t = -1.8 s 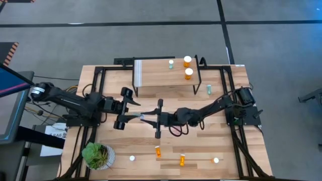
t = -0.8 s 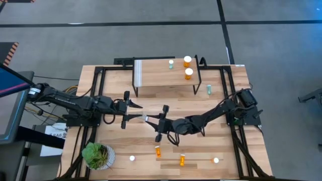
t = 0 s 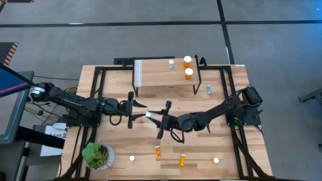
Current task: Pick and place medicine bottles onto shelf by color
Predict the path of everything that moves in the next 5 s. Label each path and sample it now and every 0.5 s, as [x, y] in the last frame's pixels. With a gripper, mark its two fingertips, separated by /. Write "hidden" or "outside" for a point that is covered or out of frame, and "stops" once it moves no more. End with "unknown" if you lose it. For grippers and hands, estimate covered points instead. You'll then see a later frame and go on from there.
green medicine bottle: [148, 115] [159, 95] [171, 75] [173, 74] [173, 73] stops
robot's left gripper: [147, 107]/[147, 114] [143, 101]/[143, 108] stops
robot's right gripper: [147, 116]/[148, 111] [158, 96]/[161, 91] [167, 75]/[170, 71] [171, 73]/[174, 70] [171, 72]/[174, 69] [168, 71]/[171, 68] [167, 72]/[170, 69] [167, 72]/[171, 69] stops

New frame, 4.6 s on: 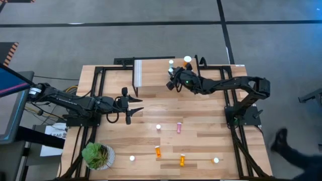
robot's left gripper: [143, 101]/[144, 107] [140, 98]/[140, 105] [118, 96]/[118, 102] [121, 103]/[121, 107] [125, 110]/[125, 113] stops
robot's right gripper: [168, 73]/[172, 69] [167, 73]/[173, 67] [171, 81]/[176, 72] [174, 97]/[177, 87] [174, 106]/[177, 95] [175, 110]/[177, 100] [175, 106]/[177, 96] [177, 100]/[181, 91] [196, 95]/[203, 90] [206, 94]/[214, 90] [208, 93]/[215, 90]

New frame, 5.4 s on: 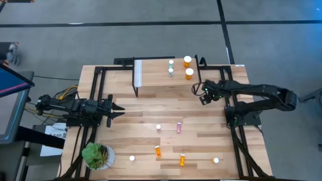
green medicine bottle: hidden hidden hidden hidden hidden hidden hidden hidden [200, 94] [195, 92] [192, 91]
robot's right gripper: [206, 100]/[213, 97] [207, 95]/[214, 94] [207, 91]/[215, 90] [206, 92]/[213, 90] [206, 92]/[213, 91] [208, 93]/[211, 92] [209, 95]/[213, 94] [205, 95]/[208, 95] [199, 96]/[201, 95] [194, 95]/[195, 94] [190, 95]/[191, 92]

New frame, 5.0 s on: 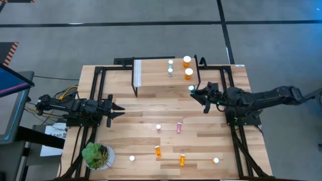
green medicine bottle: [192, 91] [187, 94] [187, 94] [183, 102] [177, 101] [175, 97] [176, 101] [174, 104] [164, 108] stops
robot's left gripper: [125, 110]/[125, 113] [125, 110]/[125, 113] [125, 110]/[125, 113] [125, 109]/[125, 112] [123, 96]/[124, 99] [120, 94]/[120, 97] [133, 93]/[133, 96] [161, 101]/[161, 108] [163, 101]/[163, 111] stops
robot's right gripper: [190, 95]/[191, 92] [185, 98]/[185, 95] [185, 98]/[185, 95] [181, 106]/[181, 101] [175, 105]/[175, 100] [173, 100]/[174, 96] [174, 105]/[174, 100] [172, 108]/[172, 103] [162, 111]/[163, 107] stops

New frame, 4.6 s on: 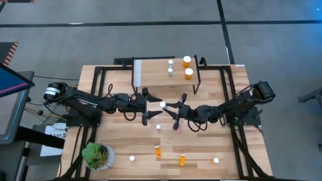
green medicine bottle: [164, 106] [164, 107] [164, 107] [164, 107] [164, 107] [164, 107] [164, 107] [164, 107] [164, 105] [165, 98] [165, 90]
robot's left gripper: [163, 100]/[163, 111] [163, 100]/[163, 110] [163, 103]/[162, 112] [161, 99]/[161, 108] [161, 97]/[161, 108] [163, 98]/[163, 109] [163, 102]/[163, 109] [163, 104]/[163, 108] [163, 105]/[163, 109] [163, 103]/[163, 107] [163, 87]/[163, 90]
robot's right gripper: [162, 108]/[164, 104] [162, 110]/[163, 105] [162, 110]/[163, 106] [162, 110]/[163, 106] [162, 110]/[163, 106] [162, 110]/[163, 106] [162, 110]/[163, 106] [162, 110]/[163, 106] [162, 111]/[163, 106] [165, 114]/[167, 104] [178, 110]/[181, 100]

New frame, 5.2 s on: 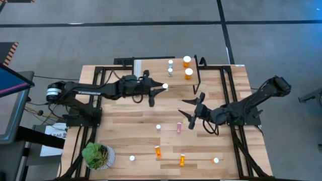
green medicine bottle: [166, 87] [171, 81] stops
robot's left gripper: [165, 85]/[166, 88] [172, 79]/[173, 82] [171, 77]/[172, 79] [170, 77]/[171, 79] [169, 77]/[170, 80] [160, 77]/[161, 79] [143, 90]/[143, 93] [135, 101]/[135, 105] [136, 99]/[136, 102] stops
robot's right gripper: [178, 110]/[182, 100] [178, 110]/[183, 100] [178, 110]/[183, 100] [178, 110]/[183, 100] [178, 110]/[183, 100] [178, 110]/[183, 100] [180, 110]/[184, 101] [174, 110]/[179, 102] [173, 112]/[178, 105] [174, 116]/[178, 108] [174, 117]/[178, 109]

